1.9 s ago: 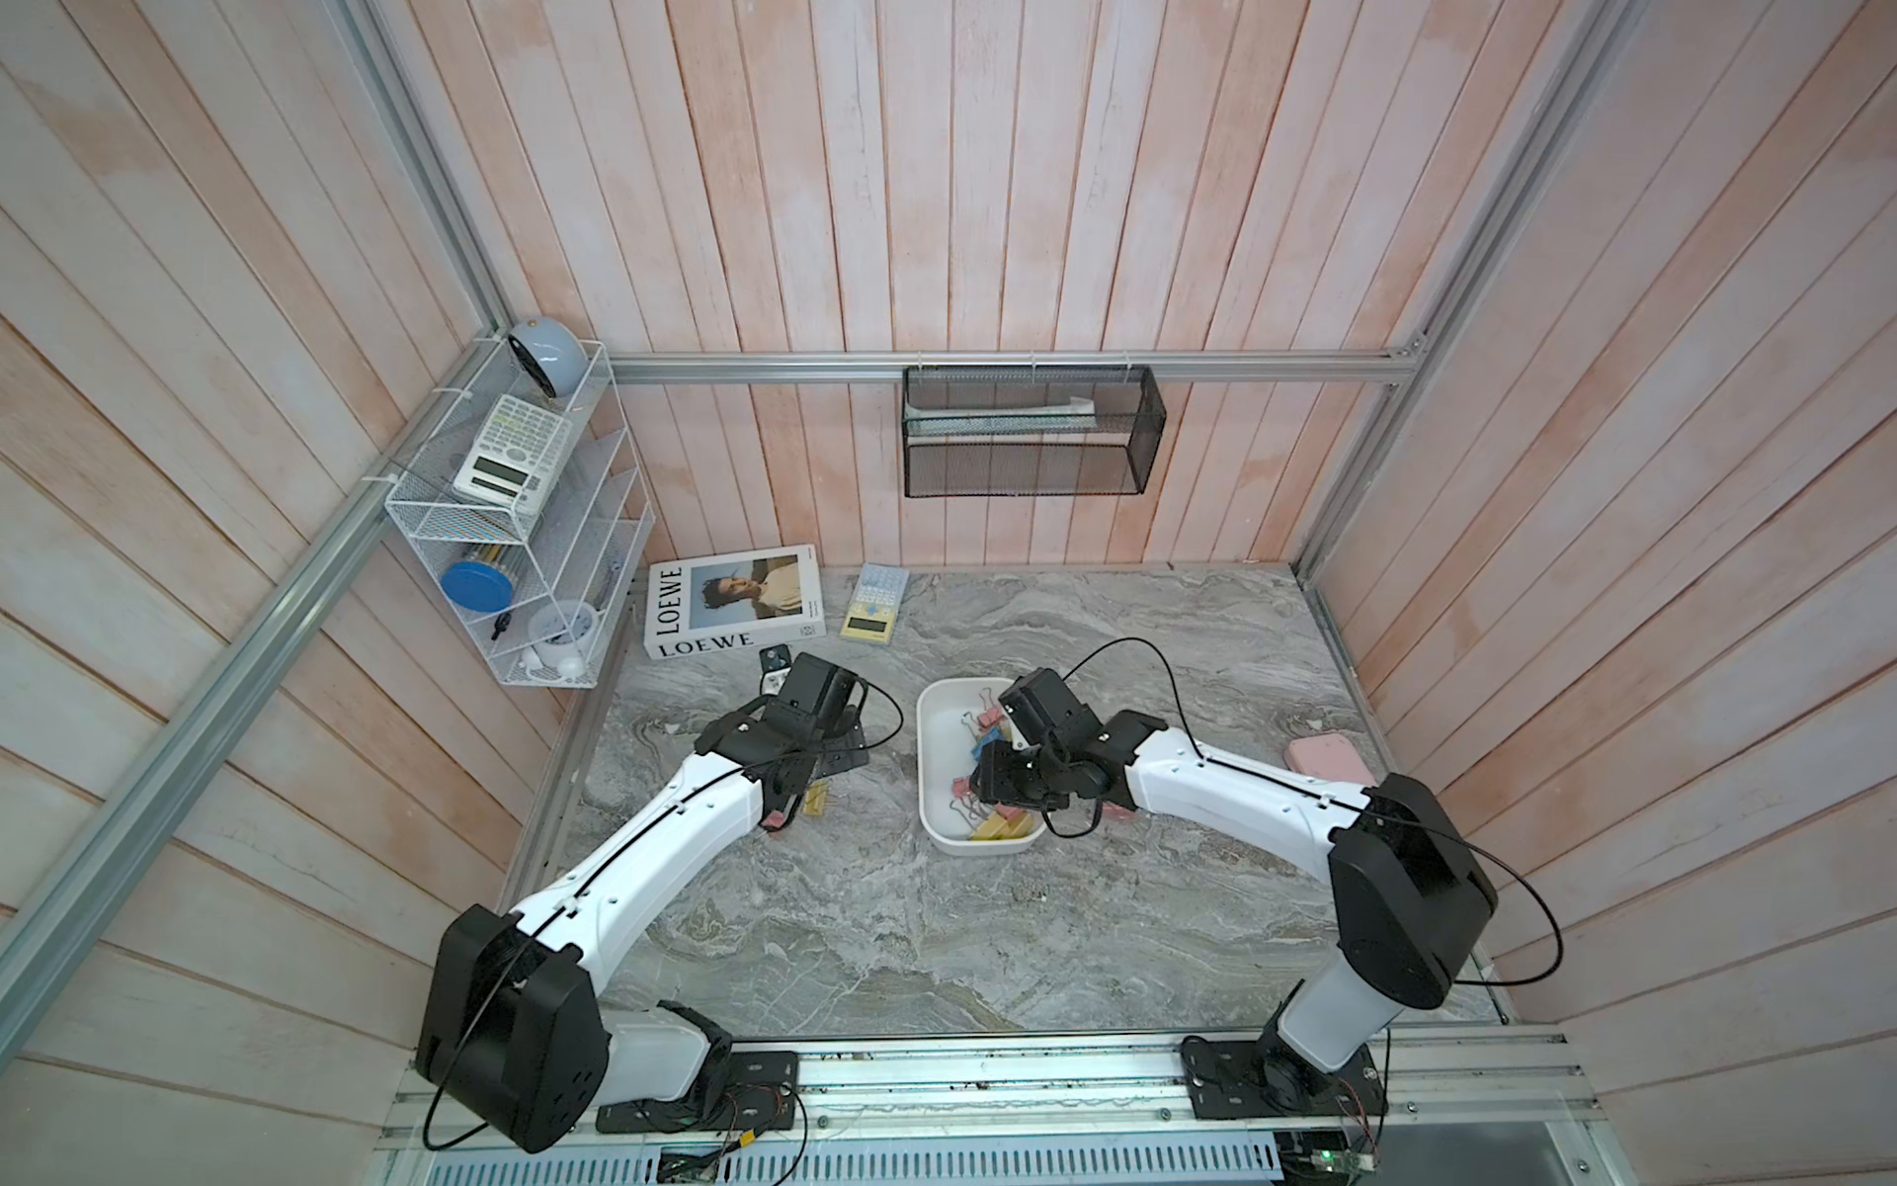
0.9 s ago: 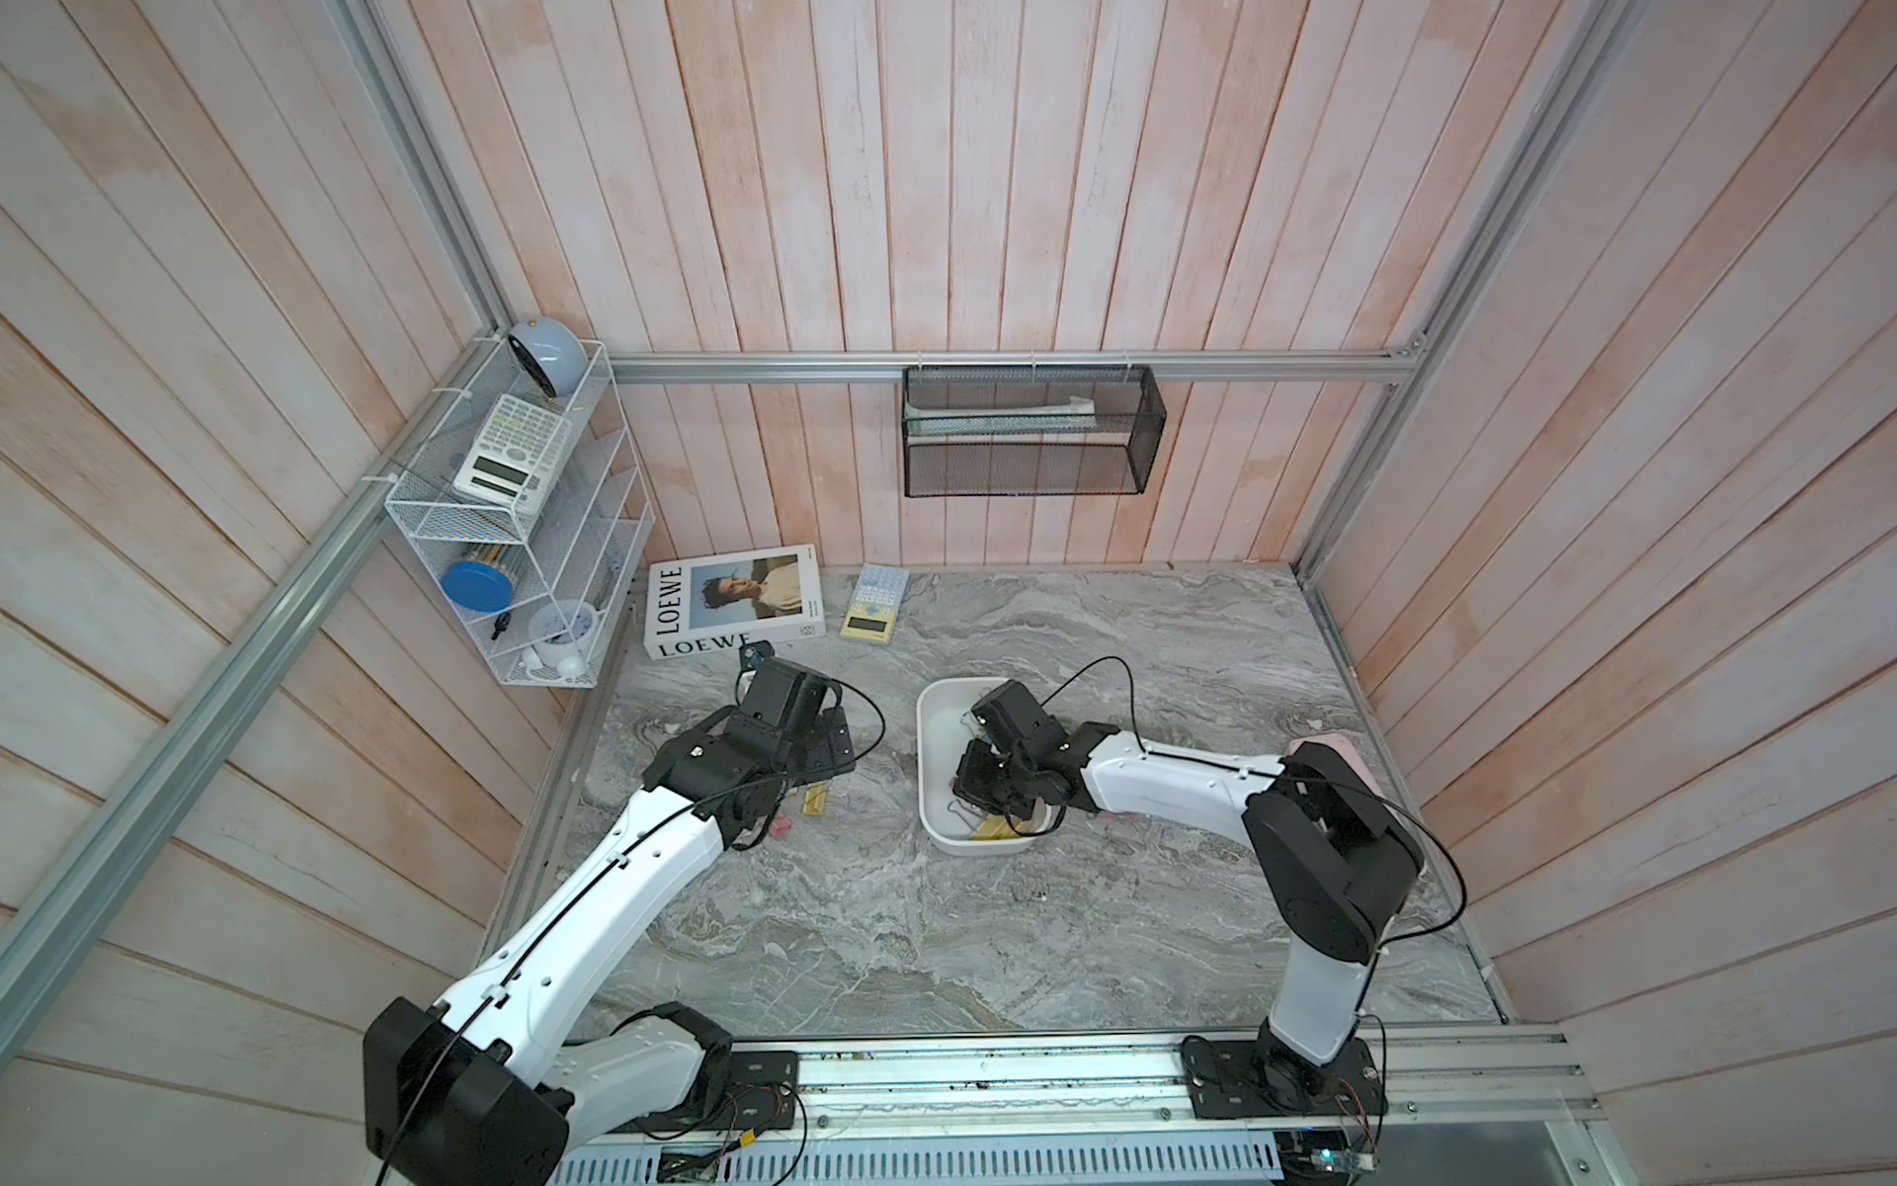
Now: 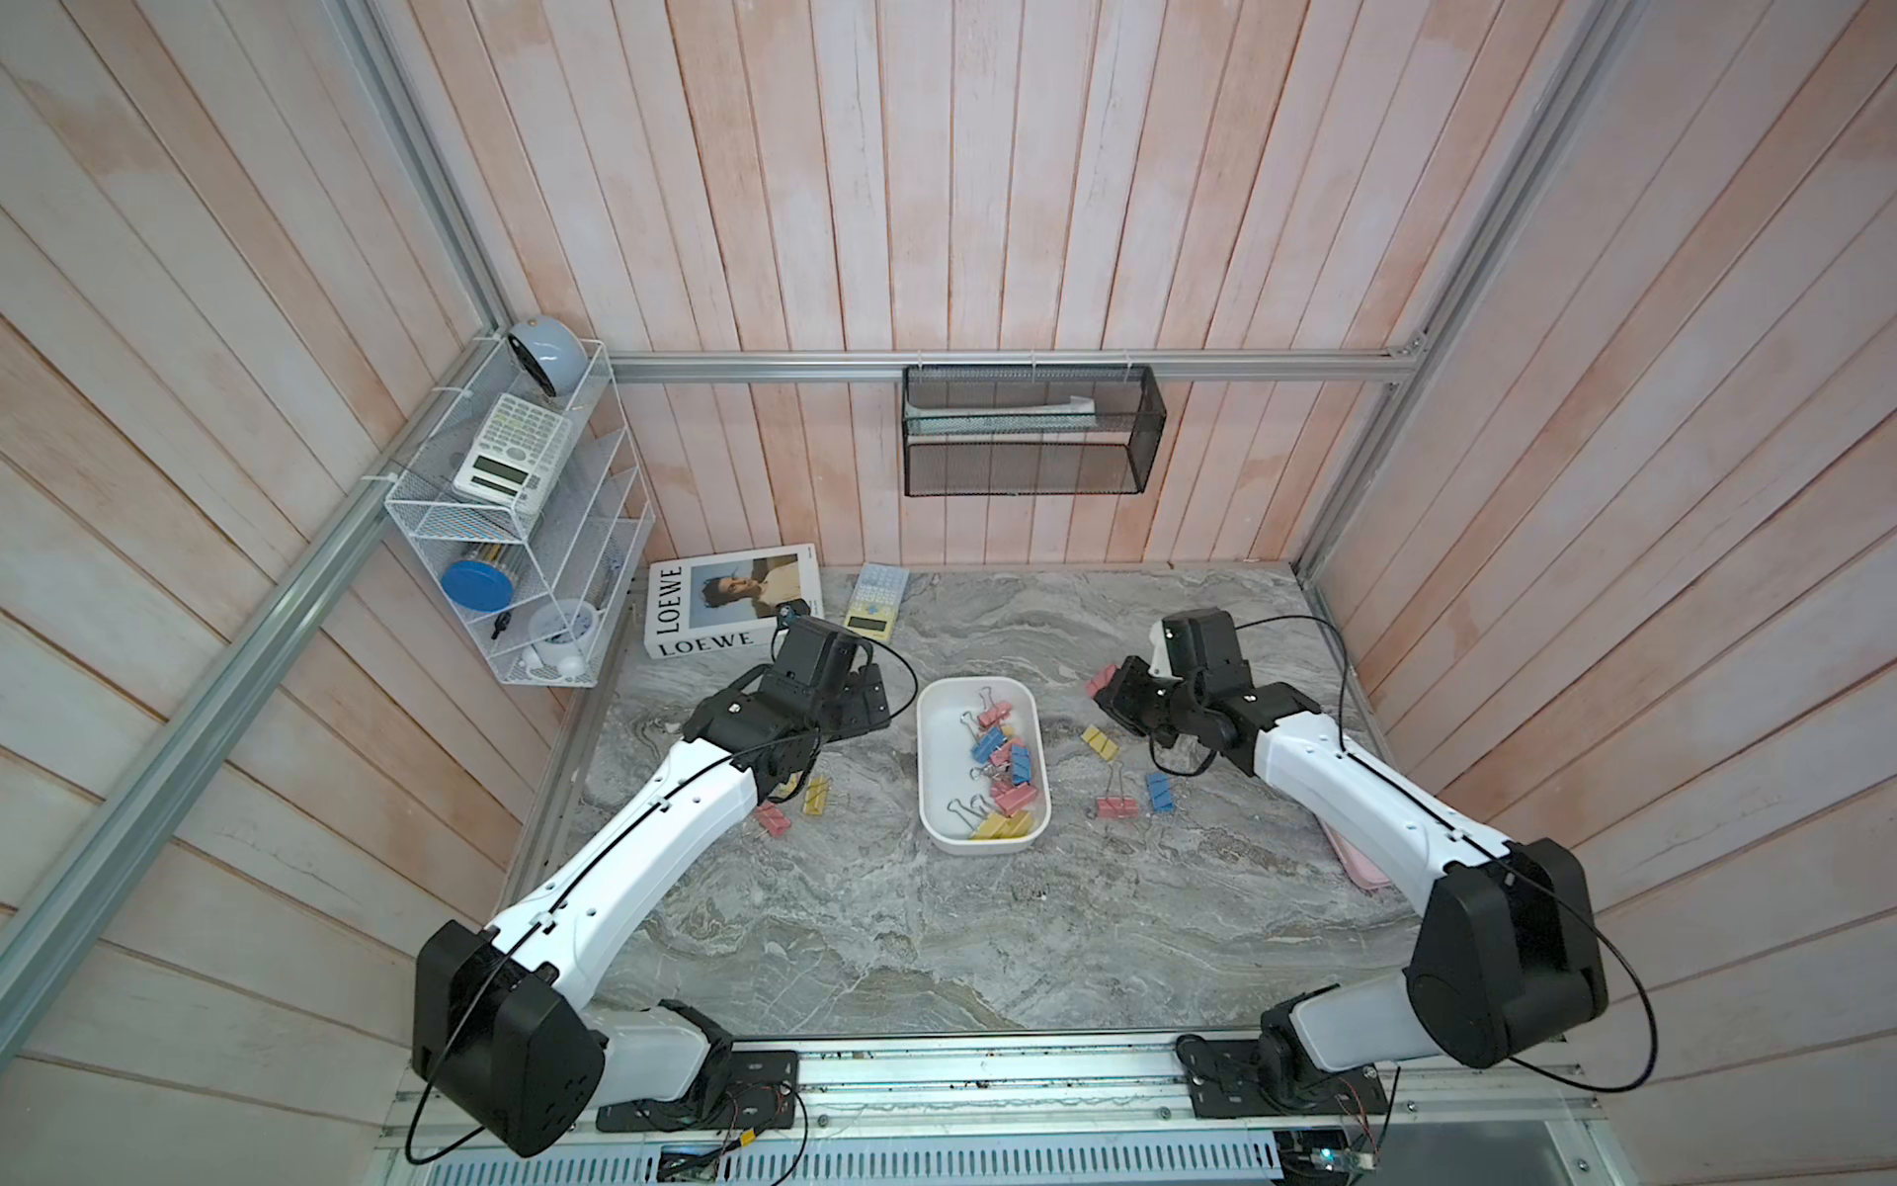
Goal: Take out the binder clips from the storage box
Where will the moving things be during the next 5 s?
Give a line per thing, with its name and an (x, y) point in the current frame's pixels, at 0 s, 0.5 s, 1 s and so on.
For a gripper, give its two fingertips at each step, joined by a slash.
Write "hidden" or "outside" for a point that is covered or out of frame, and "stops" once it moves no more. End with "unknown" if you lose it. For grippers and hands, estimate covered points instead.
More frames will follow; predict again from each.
pink binder clip: (1103, 679) (1171, 706) (1153, 732) (1155, 732) (1156, 732) (1156, 732) (1156, 732) hidden hidden hidden hidden
blue binder clip: (984, 747) (984, 747) (984, 747) (984, 747) (984, 747) hidden hidden (969, 718) (893, 718) (860, 735) (860, 735)
blue binder clip: (1020, 765) (1020, 765) (1020, 765) (1020, 765) (1020, 765) (1020, 765) (1022, 765) (989, 748) stops
robot's left gripper: (795, 709)/(873, 691) (829, 709)/(906, 694) (830, 699)/(907, 687) (895, 712)/(962, 711) (959, 741)/(994, 734) (985, 750)/(1003, 745) (999, 752)/(1001, 751) (965, 722)/(967, 721) (863, 711)/(865, 710) (839, 726)/(841, 724) (826, 731)/(853, 705)
robot's right gripper: (1096, 697)/(1097, 698) (1167, 710)/(1168, 712) (1149, 720)/(1169, 744) (1161, 707)/(1216, 746) (1171, 722)/(1234, 758) (1169, 728)/(1232, 763) (1167, 727)/(1230, 762) (1137, 723)/(1202, 751) (1080, 715)/(1146, 733) (1039, 726)/(1106, 736) (996, 728)/(1058, 725)

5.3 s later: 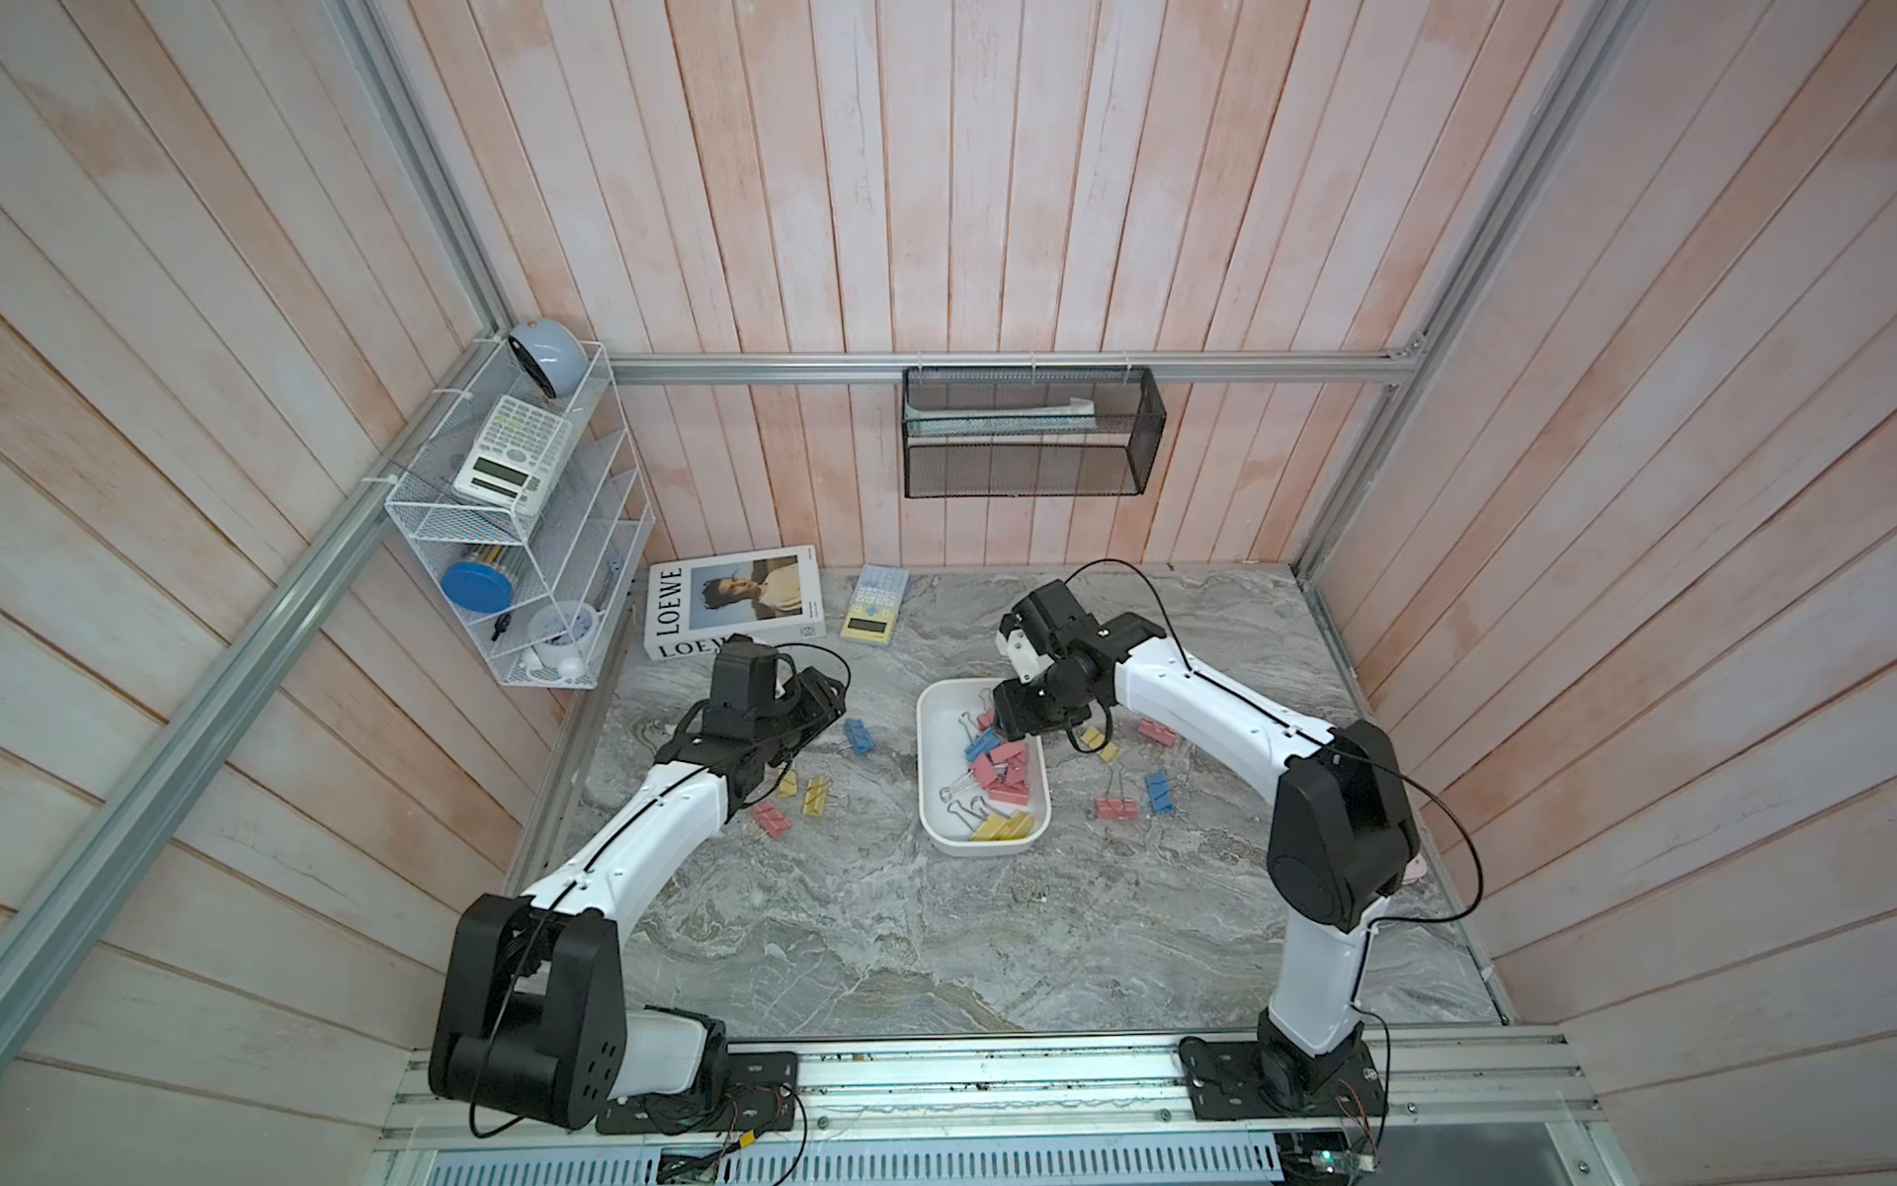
robot's right gripper: (994, 728)/(1028, 720) (1007, 745)/(1025, 734) (1002, 740)/(1019, 726) (1001, 739)/(1007, 734) (990, 741)/(1004, 728) (989, 747)/(1002, 734) (997, 778)/(1011, 763) (988, 746)/(1008, 737) (993, 748)/(1016, 754) (986, 733)/(1007, 743) (983, 729)/(1005, 741)

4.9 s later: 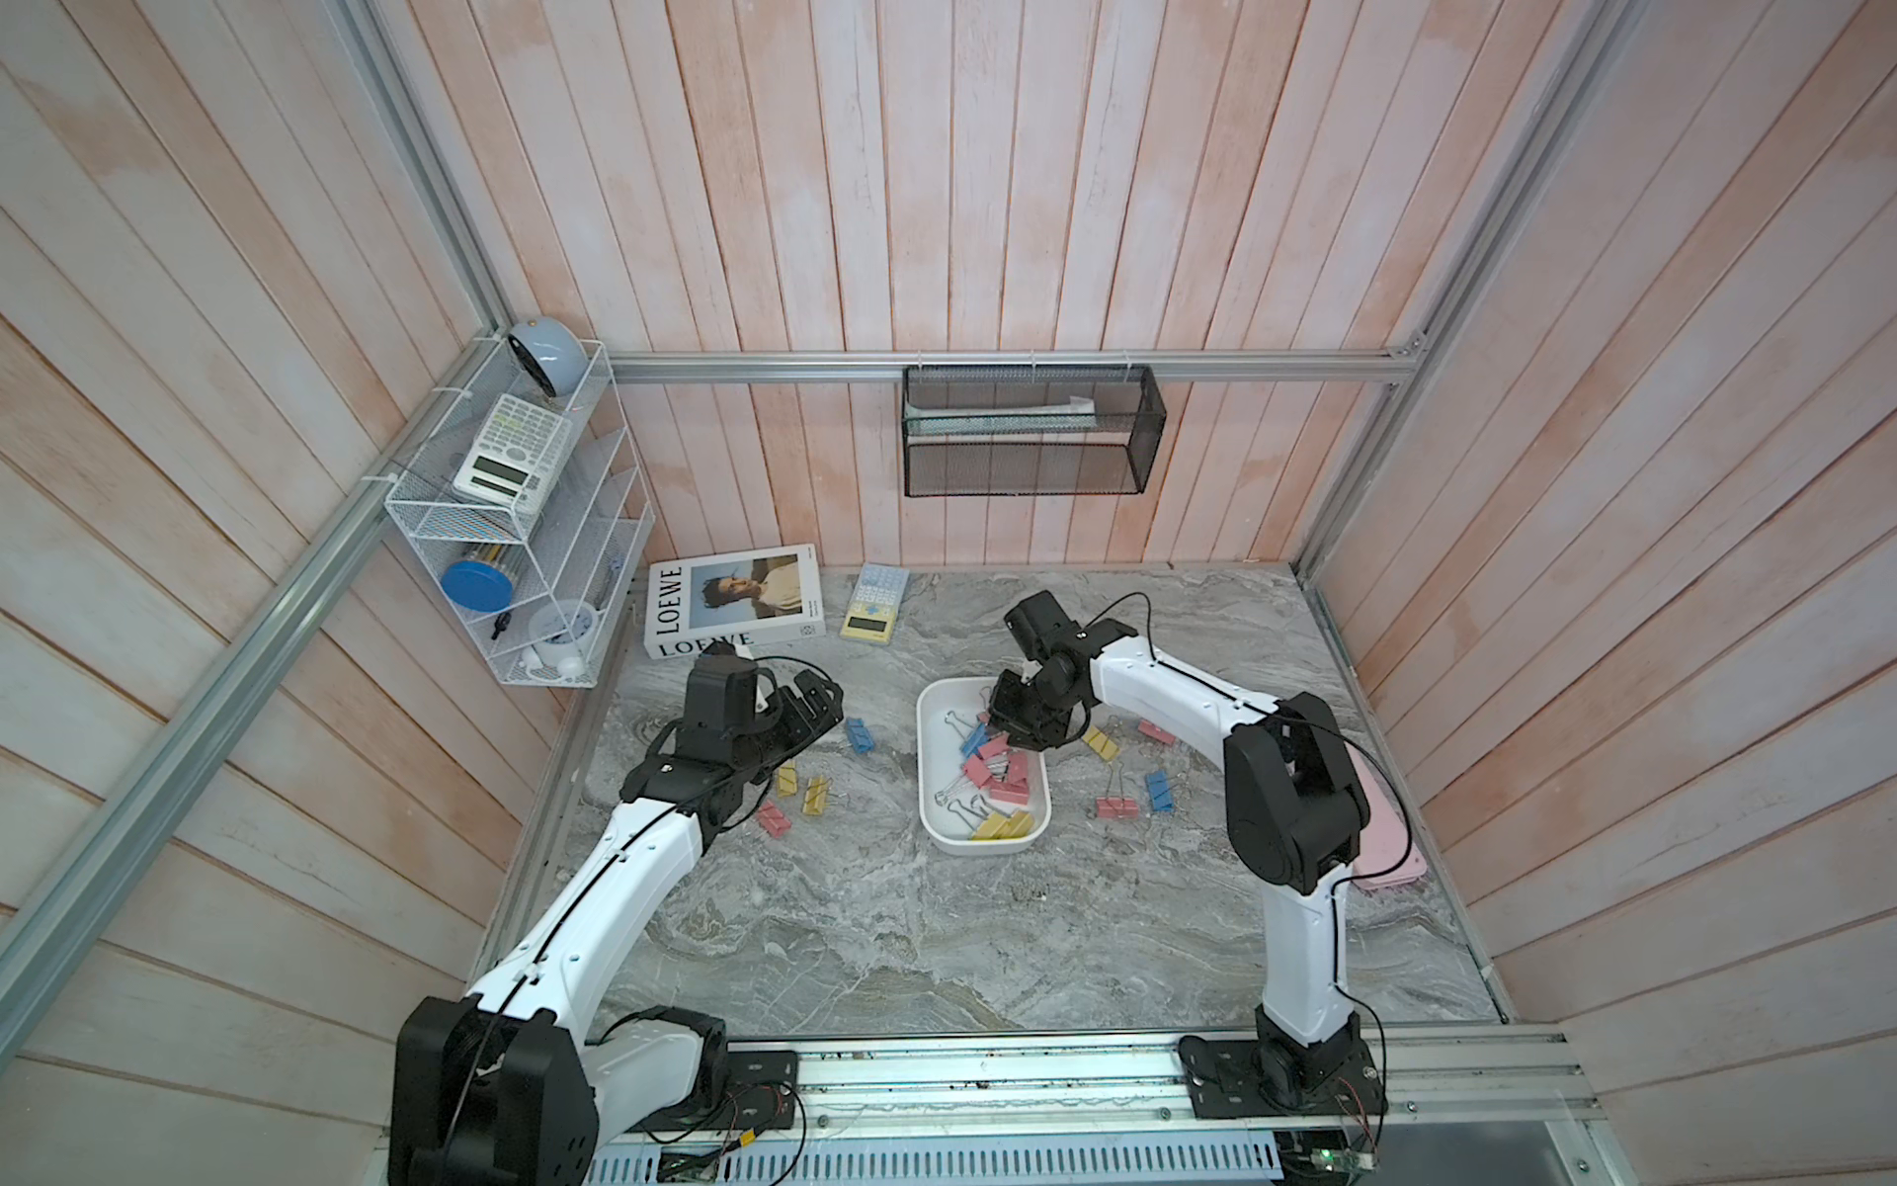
pink binder clip: (996, 753) (996, 753) (996, 756) (996, 751) (1002, 733) (1032, 701) (1088, 688) (1114, 691) stops
robot's left gripper: (785, 734)/(839, 691) (785, 736)/(839, 694) (785, 742)/(839, 700) (784, 742)/(838, 700) (784, 742)/(838, 700) (784, 729)/(839, 687) (793, 736)/(851, 696) (844, 727)/(903, 698) (915, 716)/(949, 710) (954, 707)/(976, 704) (970, 708)/(980, 706)
robot's right gripper: (985, 731)/(1007, 743) (983, 732)/(1004, 744) (995, 749)/(1015, 762) (992, 734)/(1010, 746) (995, 735)/(996, 736) (1037, 676)/(1039, 677) (1124, 654)/(1125, 655) (1125, 674)/(1141, 694) (1146, 642)/(1189, 688) (1135, 674)/(1185, 715) (1135, 687)/(1188, 727)

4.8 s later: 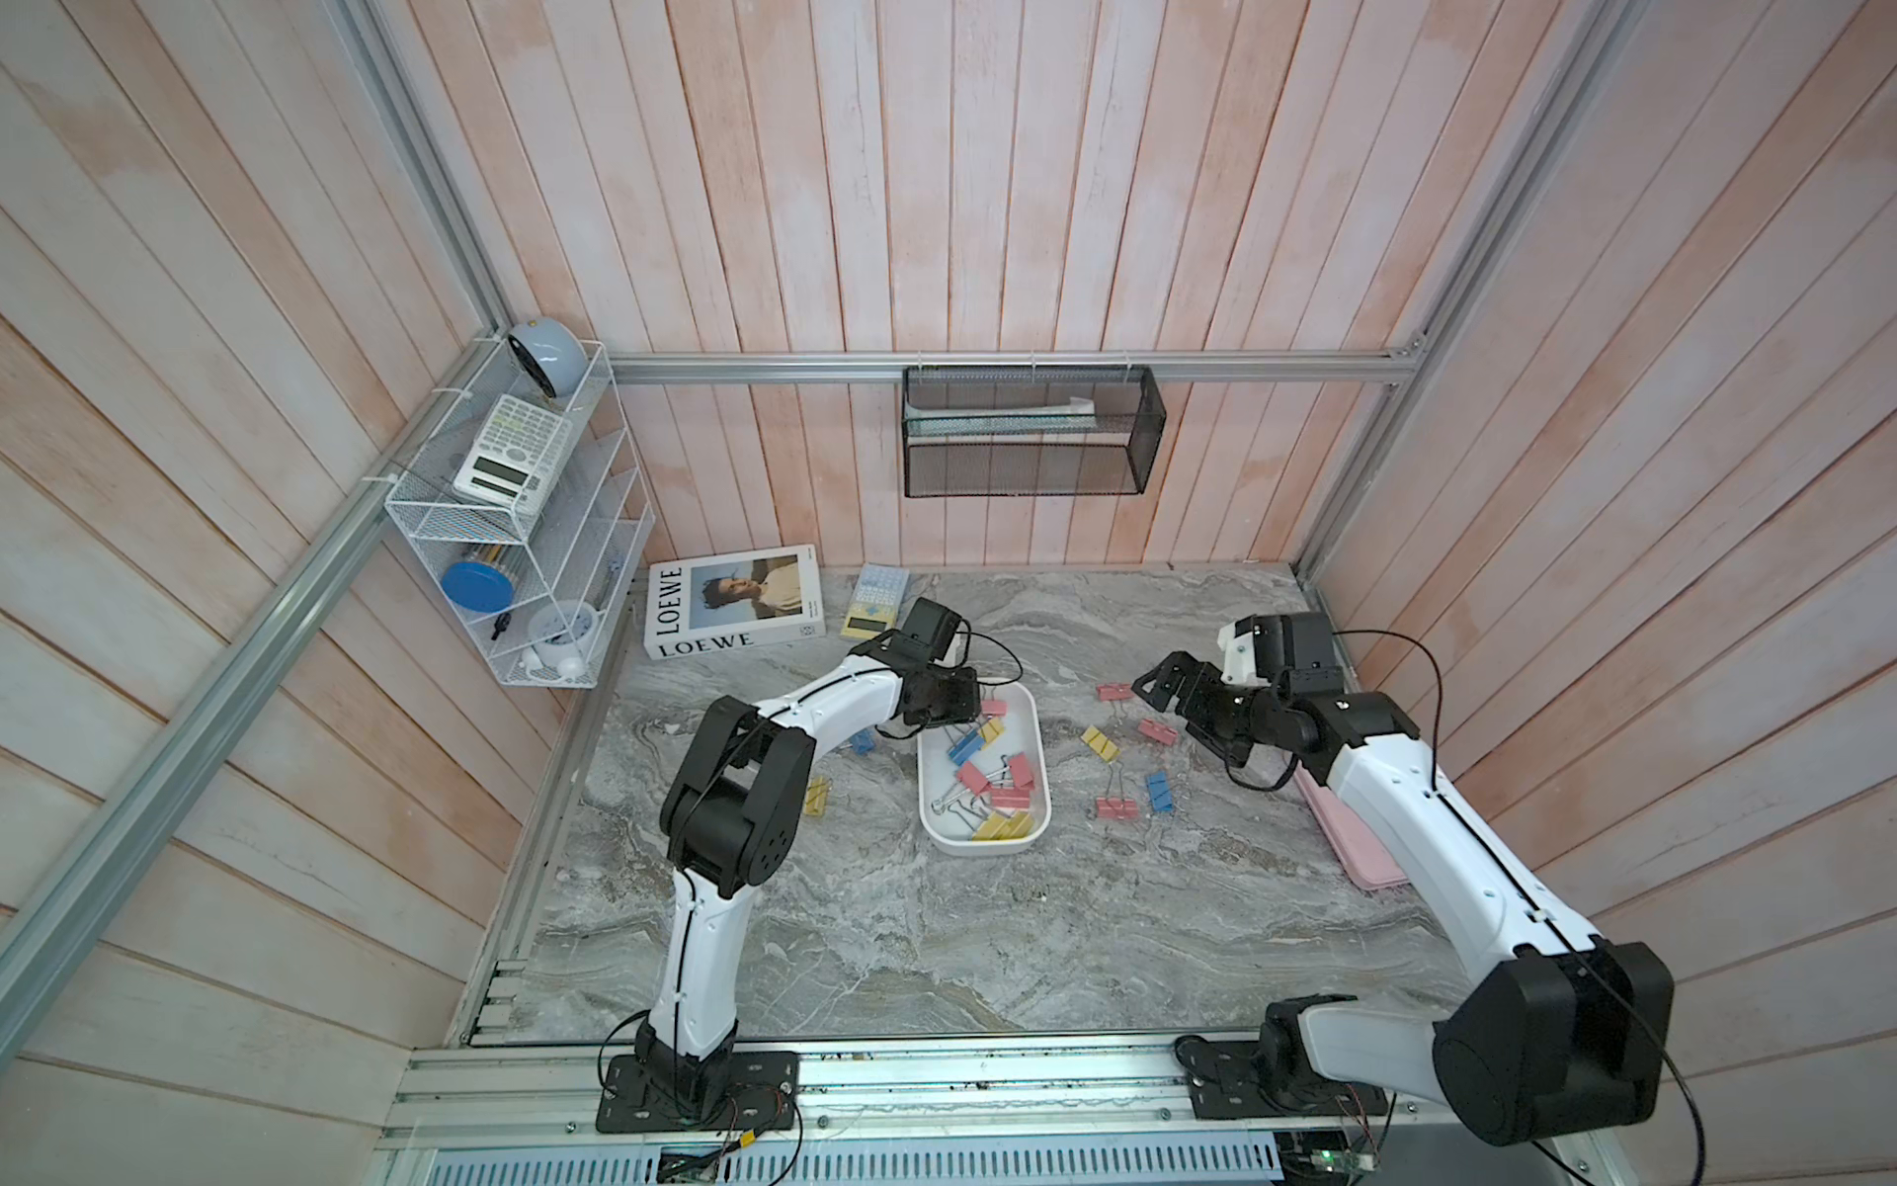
yellow binder clip: (990, 729) (990, 729) (972, 738) (883, 804) (833, 851) stops
robot's left gripper: (962, 711)/(981, 708) (976, 708)/(978, 708) (952, 718)/(954, 718) (850, 778)/(852, 777) (809, 834)/(811, 832) (789, 839)/(820, 819) (786, 816)/(821, 793) stops
robot's right gripper: (1135, 685)/(1188, 726) (1130, 689)/(1183, 729) (1070, 691)/(1126, 722) (993, 688)/(1052, 710) (976, 701)/(1011, 721) (963, 712)/(986, 731) (967, 707)/(984, 727) (968, 710)/(985, 730) (970, 715)/(988, 736) (972, 707)/(987, 727) (981, 713)/(982, 714)

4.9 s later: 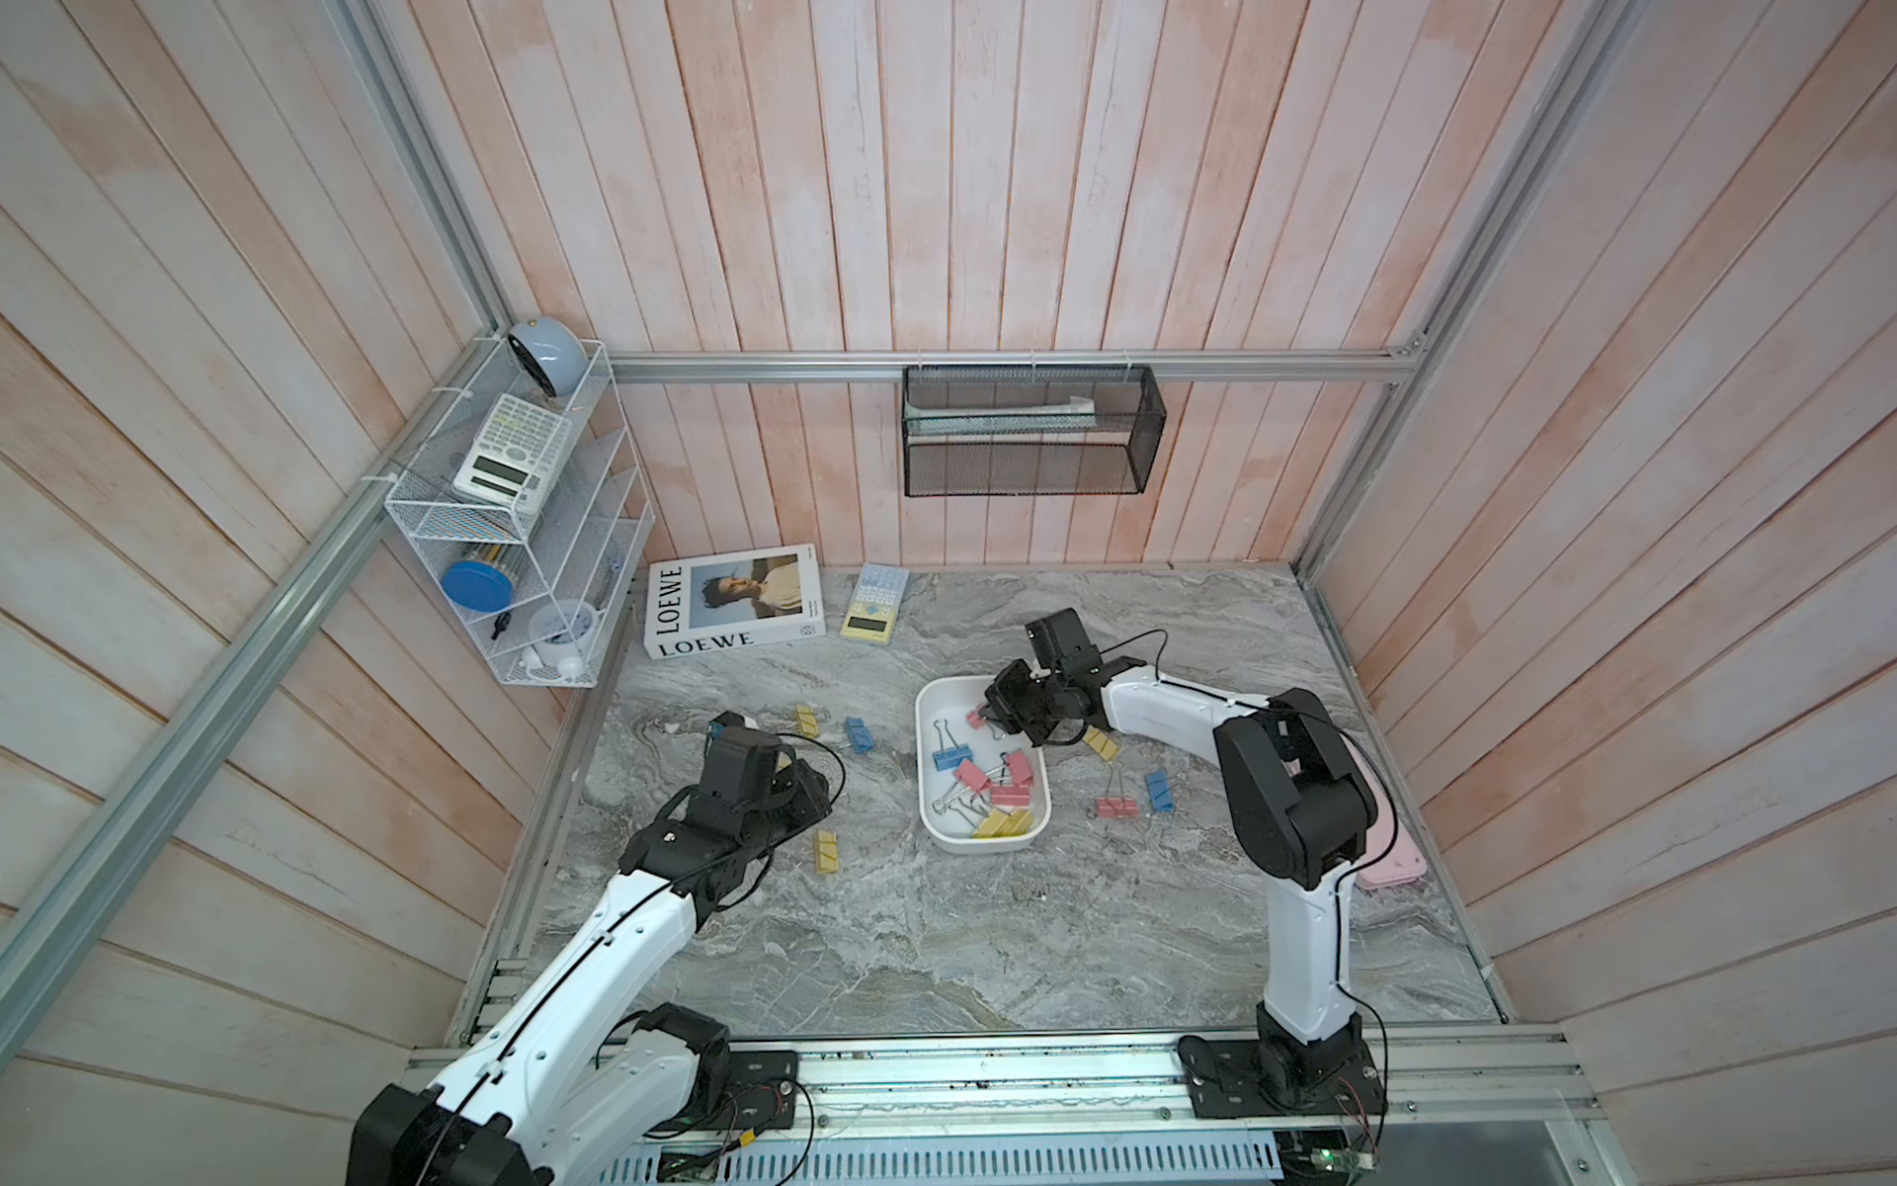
pink binder clip: (978, 718) (1005, 691) (1177, 703) (1183, 711) (1186, 715) (1186, 715) hidden hidden hidden hidden hidden
robot's left gripper: (788, 804)/(825, 782) (794, 791)/(831, 769) (821, 775)/(857, 755) (854, 768)/(893, 751) (892, 767)/(933, 754) (944, 765)/(986, 759) (947, 755)/(981, 752) (946, 736)/(971, 731) stops
robot's right gripper: (980, 712)/(981, 714) (1008, 691)/(1009, 693) (1181, 699)/(1182, 701) (1184, 710)/(1187, 717) (1195, 675)/(1212, 710) (1161, 692)/(1199, 739) (1150, 714)/(1191, 758) stops

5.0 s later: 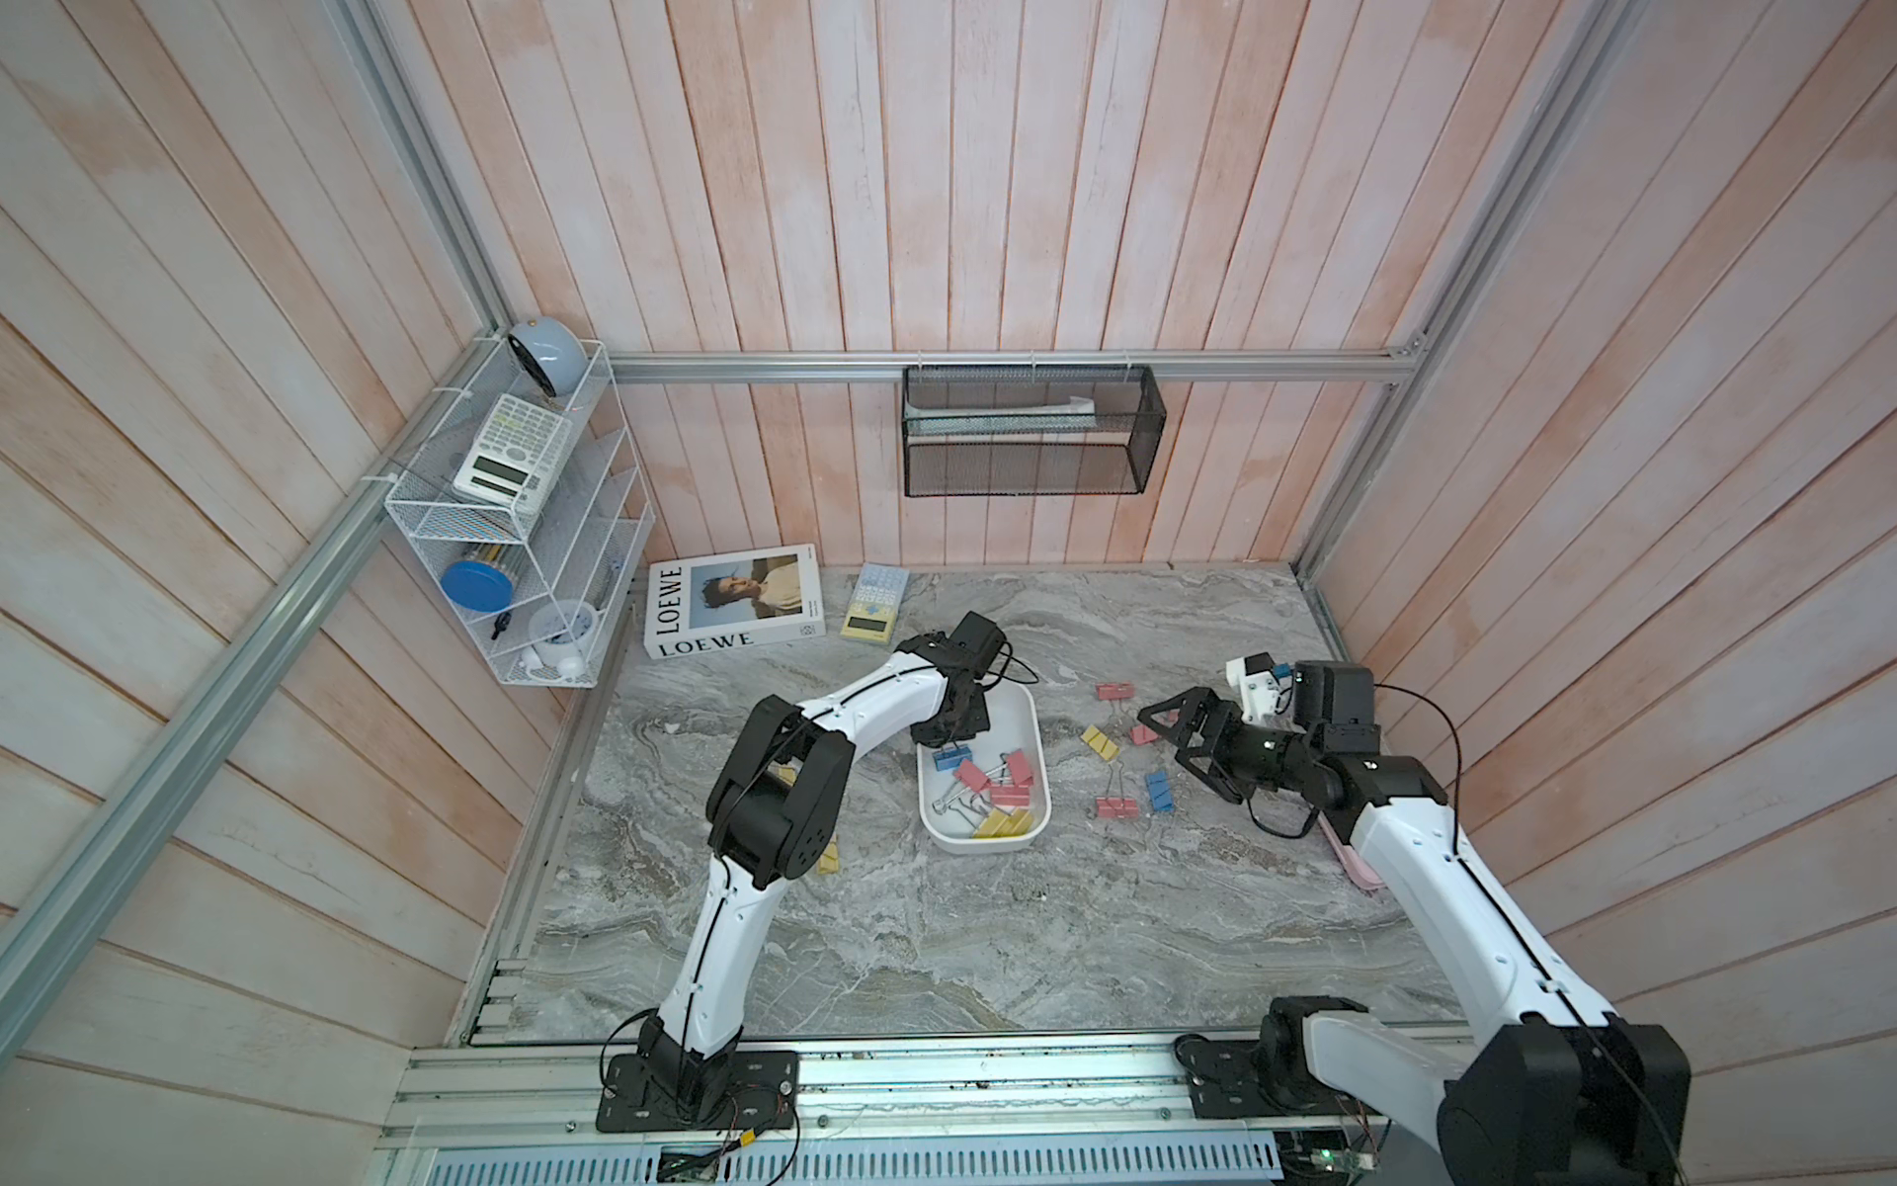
blue binder clip: (952, 759) (952, 757) (945, 731) (896, 780) (863, 878) (863, 904) stops
robot's left gripper: (946, 732)/(959, 729) (950, 735)/(957, 733) (958, 700)/(961, 699) (882, 745)/(885, 744) (871, 854)/(874, 853) (850, 872)/(880, 864) (791, 819)/(867, 791) (774, 825)/(852, 797) stops
robot's right gripper: (1141, 714)/(1177, 756) (1141, 714)/(1177, 755) (1126, 719)/(1164, 759) (1061, 712)/(1104, 742) (1012, 721)/(1058, 746) (975, 747)/(1030, 761) (961, 790)/(988, 800) (950, 791)/(970, 801) (950, 760)/(968, 769) (948, 765)/(965, 771) (948, 776)/(959, 780)

